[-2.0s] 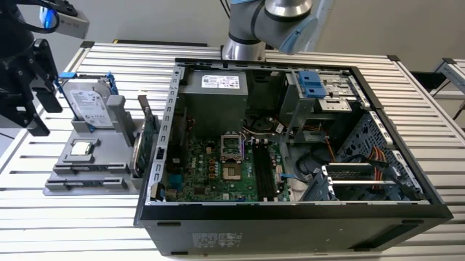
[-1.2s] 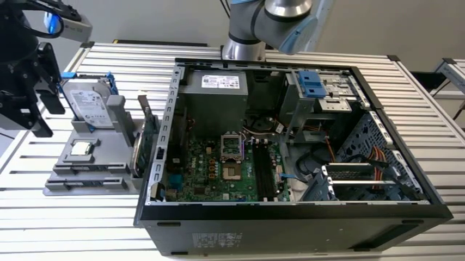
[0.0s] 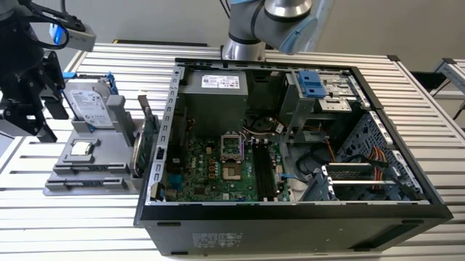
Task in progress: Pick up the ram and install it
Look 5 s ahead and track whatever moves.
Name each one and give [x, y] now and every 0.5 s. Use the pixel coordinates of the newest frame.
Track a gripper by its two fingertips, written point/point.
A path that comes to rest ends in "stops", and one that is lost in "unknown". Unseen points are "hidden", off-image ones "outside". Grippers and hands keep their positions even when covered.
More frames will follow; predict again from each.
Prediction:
gripper: [64, 106]/[41, 147] [64, 106]/[42, 147] [65, 108]/[43, 149] [67, 111]/[46, 152] [69, 113]/[48, 154] [70, 116]/[50, 157] [71, 119]/[51, 160] [72, 122]/[52, 163] [73, 125]/[54, 166] [75, 128]/[56, 168] [76, 130]/[58, 171]

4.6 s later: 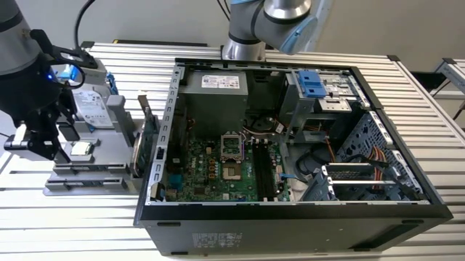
gripper: [75, 128]/[57, 169] [77, 131]/[59, 171] [78, 133]/[61, 173] [79, 135]/[62, 175] [80, 138]/[63, 178] [81, 141]/[64, 181] [81, 144]/[65, 184] [82, 146]/[66, 186] [83, 147]/[67, 188] [84, 149]/[68, 189] [86, 150]/[70, 190]

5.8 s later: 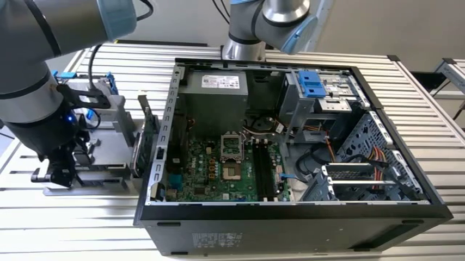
gripper: [88, 153]/[73, 193] [89, 155]/[74, 195] [91, 157]/[76, 196] [92, 157]/[78, 196] [93, 158]/[80, 197] [95, 160]/[81, 198] [95, 162]/[82, 200] [95, 164]/[82, 203] [95, 164]/[82, 203] [92, 183]/[90, 188] [91, 186]/[91, 186]

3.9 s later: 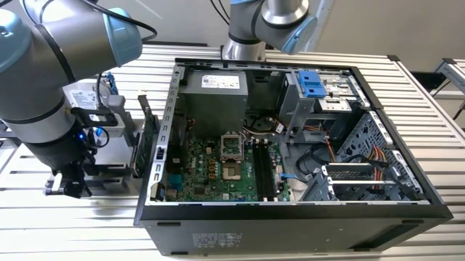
gripper: [95, 164]/[82, 203] [95, 164]/[82, 203] [91, 186]/[91, 186] [91, 186]/[91, 186] [91, 186]/[91, 186] [91, 186]/[91, 186] [91, 186]/[91, 186] [91, 186]/[91, 186] [90, 185]/[90, 185] [89, 183]/[89, 183] [88, 181]/[88, 181]

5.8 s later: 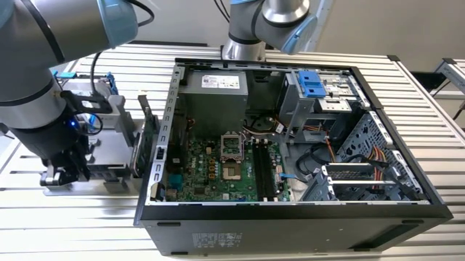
RAM stick: [79, 175] [78, 175] [78, 174] [78, 174] [78, 174] [77, 173] [76, 172] [75, 171] [73, 170] [72, 168] [71, 166]
gripper: [85, 178]/[85, 178] [84, 177]/[84, 177] [84, 176]/[84, 176] [84, 177]/[84, 177] [83, 177]/[83, 177] [83, 177]/[83, 177] [82, 175]/[82, 175] [81, 173]/[81, 173] [79, 172]/[79, 172] [78, 170]/[78, 170] [76, 168]/[76, 168]

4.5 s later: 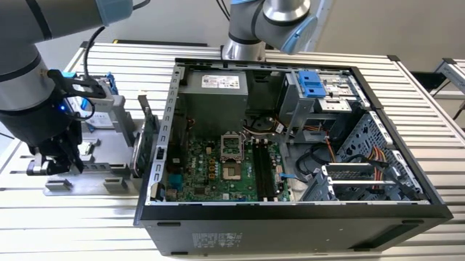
RAM stick: [72, 168] [71, 166] [69, 164] [68, 162] [66, 160] [65, 157] [63, 155] [61, 153] [60, 150] [58, 148] [56, 146]
gripper: [78, 170]/[78, 170] [76, 168]/[76, 168] [75, 166]/[75, 166] [73, 164]/[73, 164] [71, 162]/[71, 162] [70, 160]/[70, 160] [68, 158]/[68, 158] [66, 156]/[66, 156] [65, 154]/[65, 154] [63, 152]/[63, 152] [61, 150]/[61, 150]

